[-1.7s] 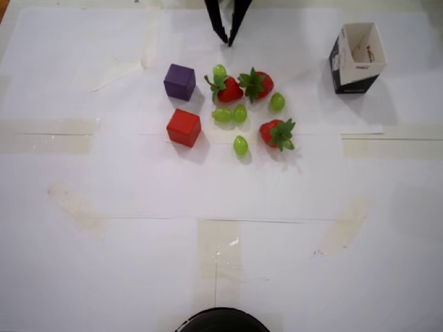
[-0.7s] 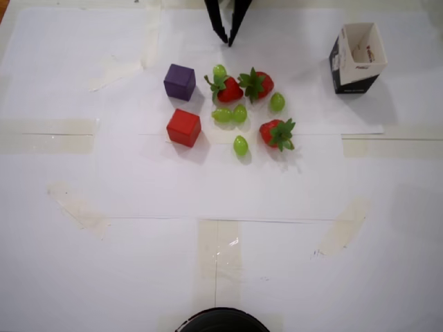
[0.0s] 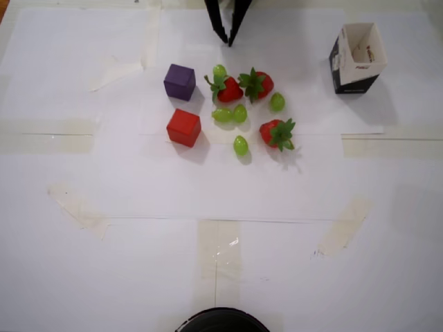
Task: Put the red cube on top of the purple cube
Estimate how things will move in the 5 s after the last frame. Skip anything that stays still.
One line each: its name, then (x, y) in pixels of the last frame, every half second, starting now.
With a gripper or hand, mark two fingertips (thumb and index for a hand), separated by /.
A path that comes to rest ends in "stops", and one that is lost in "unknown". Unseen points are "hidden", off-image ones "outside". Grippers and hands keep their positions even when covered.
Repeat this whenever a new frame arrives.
black robot gripper: (226, 43)/(230, 46) (224, 44)/(228, 48) (222, 46)/(226, 50) (215, 25)/(219, 29) (203, 14)/(208, 19) (183, 30)/(189, 36) (178, 77)/(185, 82) (170, 97)/(194, 102) (163, 112)/(200, 119) (160, 117)/(199, 125) (160, 121)/(200, 131)

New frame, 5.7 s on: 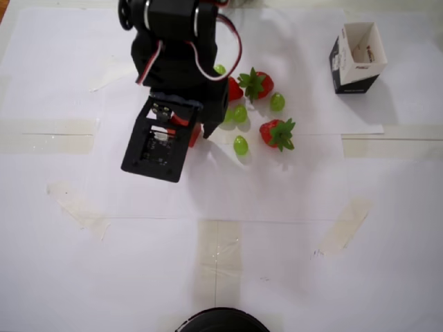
red cube: (183, 128) (183, 126) (182, 124) (180, 117) (188, 66) (182, 41) (179, 54) (177, 63) (175, 66) stops
black robot gripper: (165, 127)/(205, 138) (165, 123)/(202, 133) (166, 120)/(199, 128) (165, 113)/(196, 120) (172, 65)/(204, 70) (166, 41)/(199, 46) (163, 54)/(195, 59) (162, 64)/(193, 68) (160, 72)/(189, 77) (158, 73)/(191, 78) (155, 58)/(204, 66)

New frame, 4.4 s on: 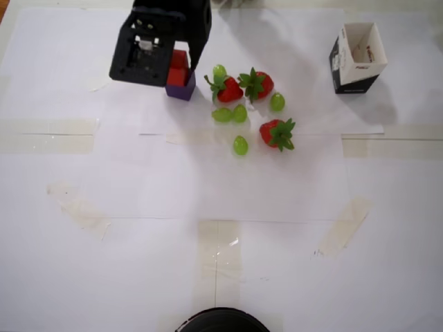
red cube: (174, 67) (172, 67) (172, 67) (172, 67) (172, 67) (172, 67) (172, 67) (196, 84) (220, 102) (185, 108) (175, 109)
purple cube: (180, 82) (180, 82) (180, 82) (180, 82) (180, 82) (180, 82) (180, 82) (215, 92) (250, 102) (257, 104) (257, 104)
toy strawberry: (258, 84) (258, 84) (258, 84) (258, 84) (258, 84) (258, 84) (258, 84) (258, 77) (259, 69) stops
black robot gripper: (159, 75)/(189, 81) (155, 64)/(201, 68) (154, 33)/(212, 58) (215, 22)/(237, 28) (231, 30)/(243, 32) (236, 42)/(244, 45) (241, 54)/(245, 57) (241, 54)/(245, 57) (241, 53)/(244, 57) (240, 53)/(244, 57) (235, 47)/(239, 51)
human hand: outside outside outside outside outside outside (160, 1)/(148, 59) (196, 49)/(187, 95) (232, 96)/(225, 130) outside outside

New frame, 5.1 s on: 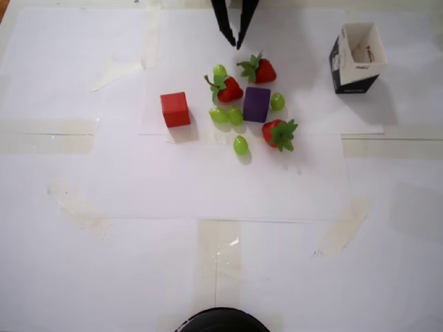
red cube: (175, 109) (175, 109) (175, 109) (175, 109) (175, 109) (175, 109) (176, 109) (176, 106) (176, 99) (176, 92) (198, 85)
black robot gripper: (234, 46)/(237, 49) (196, 34)/(200, 38) (158, 23)/(164, 28) (145, 50)/(165, 49) (145, 85)/(183, 79) (150, 99)/(191, 93) (156, 110)/(194, 104) (160, 114)/(194, 109) (160, 106)/(193, 101) (160, 97)/(193, 93) (182, 93)/(215, 86)

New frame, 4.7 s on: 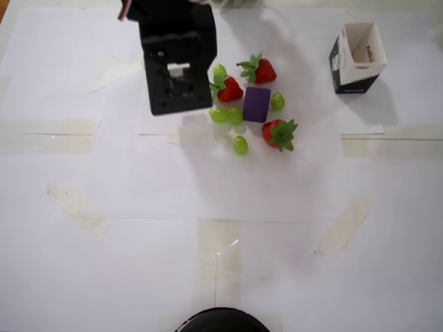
red cube: (176, 89) (214, 83) (251, 78) (266, 78) (264, 83) (263, 86) stops
black robot gripper: (160, 94)/(192, 90) (197, 92)/(229, 83) (234, 90)/(266, 77) (248, 92)/(280, 77) (247, 96)/(278, 82) (242, 103)/(277, 88) (229, 116)/(279, 101) (220, 108)/(281, 95) (218, 92)/(284, 82) (215, 57)/(285, 52) (210, 12)/(282, 12)

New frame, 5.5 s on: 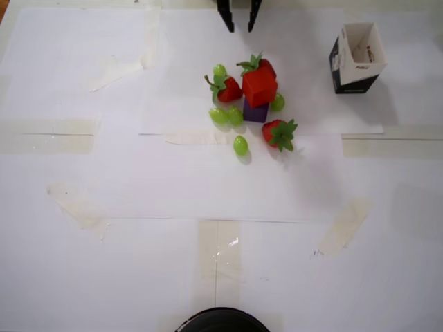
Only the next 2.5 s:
black robot gripper: (232, 32)/(250, 32) (232, 37)/(236, 41) (227, 46)/(230, 50) (223, 52)/(226, 55) (226, 44)/(229, 48) (226, 44)/(230, 47)

